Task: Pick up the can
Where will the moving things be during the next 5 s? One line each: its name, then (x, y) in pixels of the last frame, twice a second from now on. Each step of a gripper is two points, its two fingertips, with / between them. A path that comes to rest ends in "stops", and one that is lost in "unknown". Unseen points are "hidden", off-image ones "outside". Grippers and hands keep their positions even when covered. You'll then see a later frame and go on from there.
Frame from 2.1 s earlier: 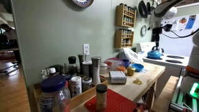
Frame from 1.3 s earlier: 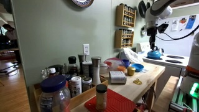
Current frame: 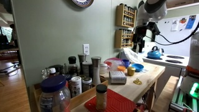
gripper: (140, 53)/(134, 50) (129, 60)/(120, 56) (128, 59)/(119, 56) (132, 63)/(122, 60) (136, 66)/(125, 63) (133, 67)/(122, 63) (132, 70)/(123, 67) (133, 74)/(124, 71) (131, 75)/(124, 72) (129, 76)/(122, 73) (124, 77)/(121, 75)

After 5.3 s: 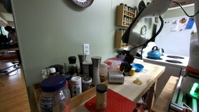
rectangular metal can: (116, 77) (116, 77) (115, 77) (115, 77) (117, 77) (120, 76) stops
gripper: (123, 76)/(120, 75) (123, 75)/(119, 72) (124, 76)/(119, 73) (122, 77)/(118, 75) (123, 76)/(119, 74) (126, 75)/(121, 72) (125, 64)/(120, 63) (126, 62)/(118, 60) (130, 67)/(121, 66) (128, 72)/(120, 69) (128, 74)/(119, 71)

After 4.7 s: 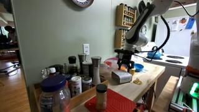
gripper: (128, 73)/(119, 70) (128, 75)/(120, 72) (126, 75)/(120, 73) (126, 75)/(120, 72) (127, 71)/(121, 69) (128, 68)/(122, 67) (128, 68)/(122, 66) (127, 68)/(121, 66) (127, 67)/(119, 65) (125, 62)/(114, 60) (126, 51)/(114, 50)

